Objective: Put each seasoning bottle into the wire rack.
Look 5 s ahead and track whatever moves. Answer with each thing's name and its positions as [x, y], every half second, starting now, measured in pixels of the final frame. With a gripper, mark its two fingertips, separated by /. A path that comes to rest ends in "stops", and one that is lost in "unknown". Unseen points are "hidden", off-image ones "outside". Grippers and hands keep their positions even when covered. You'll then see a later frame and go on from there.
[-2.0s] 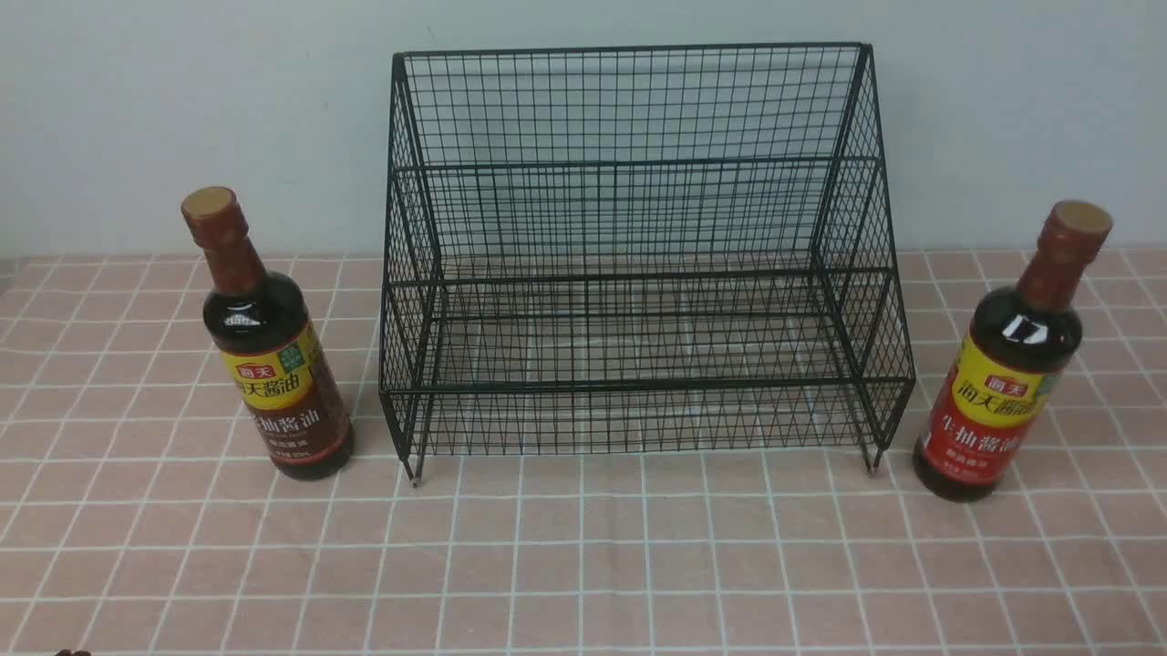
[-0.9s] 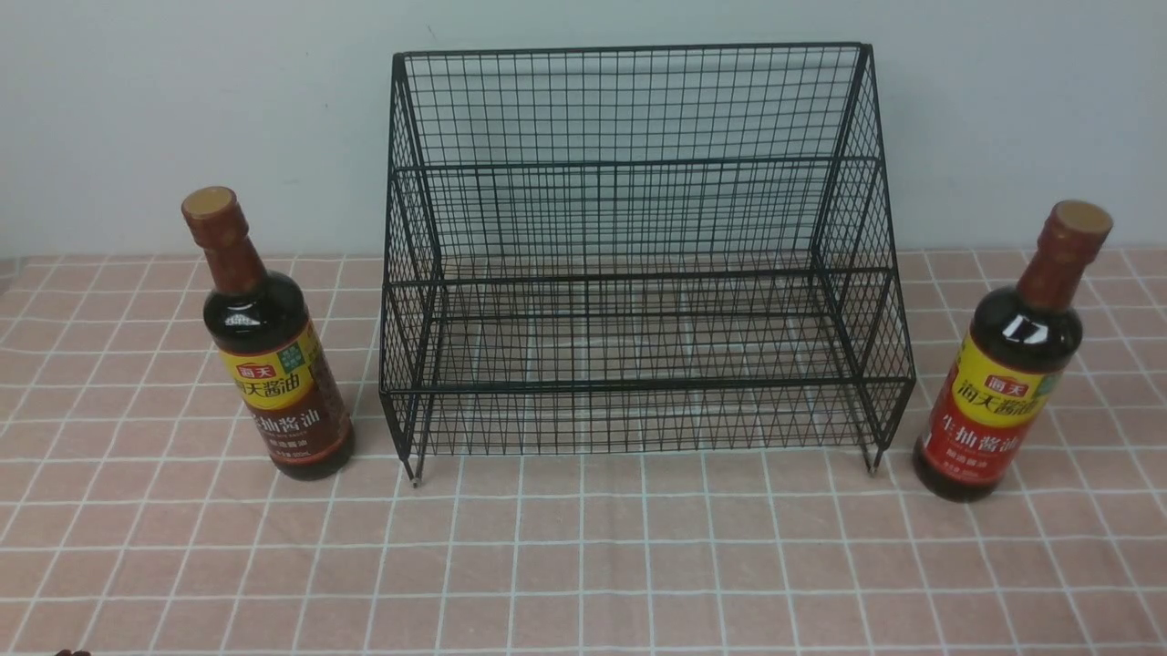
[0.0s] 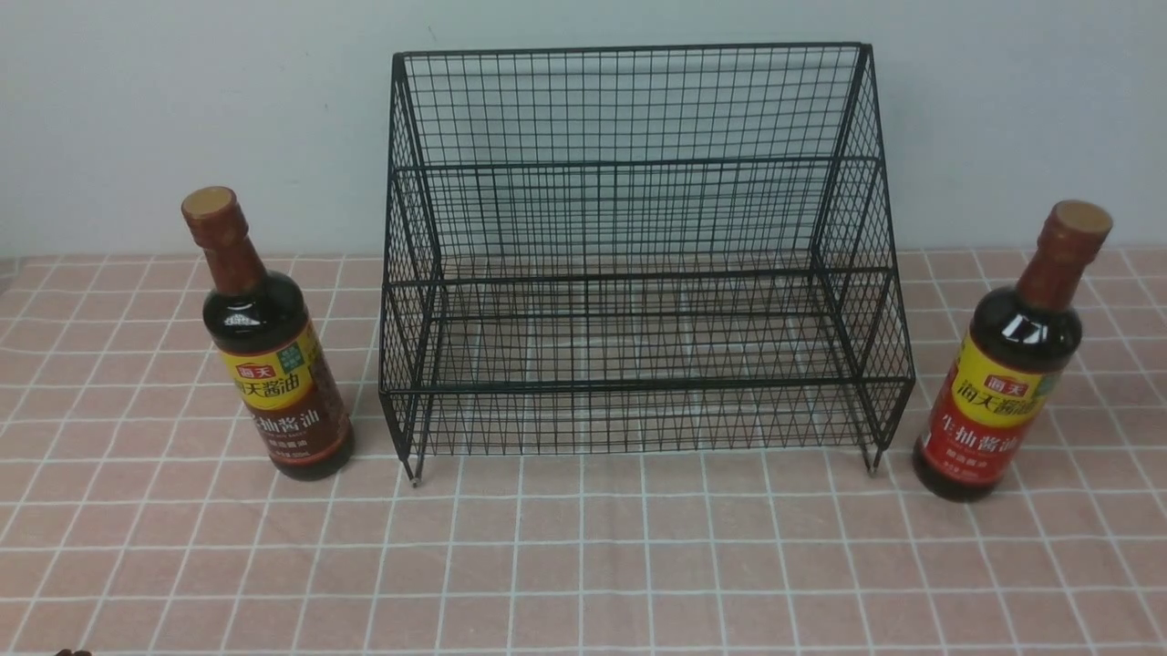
red-label soy sauce bottle: [1008, 361] [1008, 361] [1008, 361] [1098, 182] [977, 113] [824, 128] [803, 175] [782, 222] [773, 241] stops
robot's right gripper: outside [1074, 146]/[1153, 141] [1004, 252]/[1059, 249] [1161, 20]/outside outside outside [746, 64]/[778, 55] [746, 125]/[780, 112] [797, 12]/outside outside outside

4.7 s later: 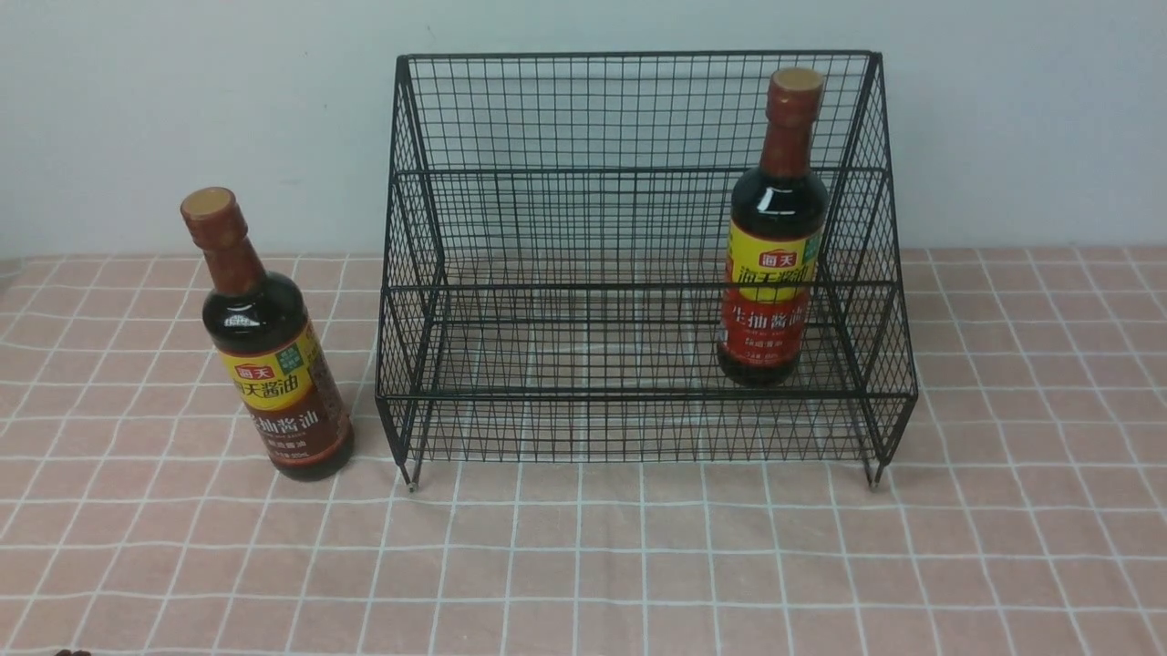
robot's left gripper: outside outside outside outside outside outside outside outside outside [139, 113]/[168, 113] [208, 187]/[284, 182]

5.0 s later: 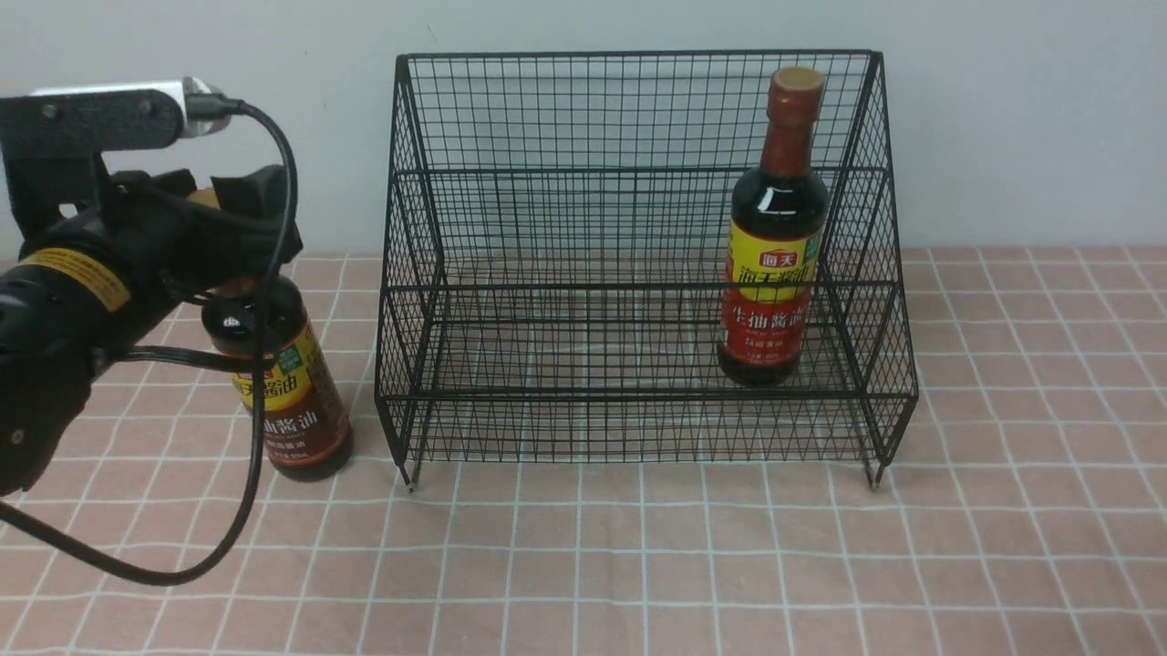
brown-label soy sauce bottle: [270, 343] [273, 346] [246, 204] [250, 33] [410, 15] [451, 18] [471, 12] [474, 46] [472, 128] [495, 174] [500, 185]
robot's left gripper: [208, 187]/[284, 182] [252, 240]/[294, 239] [152, 99]/[199, 100] outside outside outside outside outside outside [513, 85]/[548, 90] [500, 84]/[544, 90]

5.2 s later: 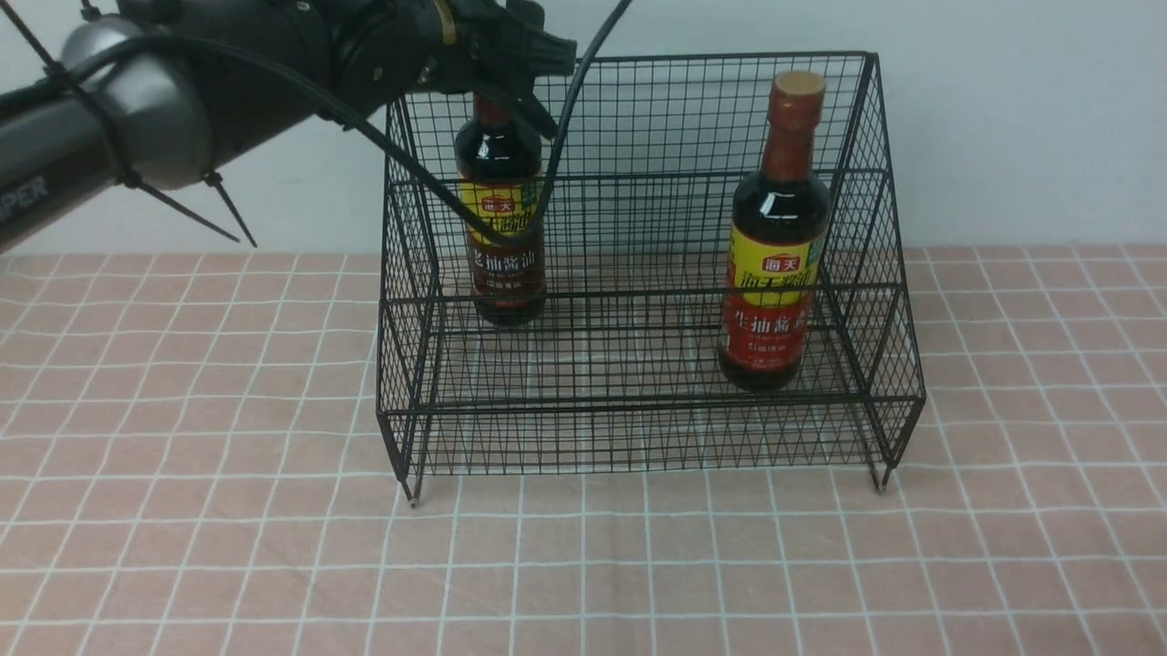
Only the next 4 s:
robot's left gripper: [479, 34]/[540, 42] outside outside outside outside [35, 576]/[35, 576] outside stops

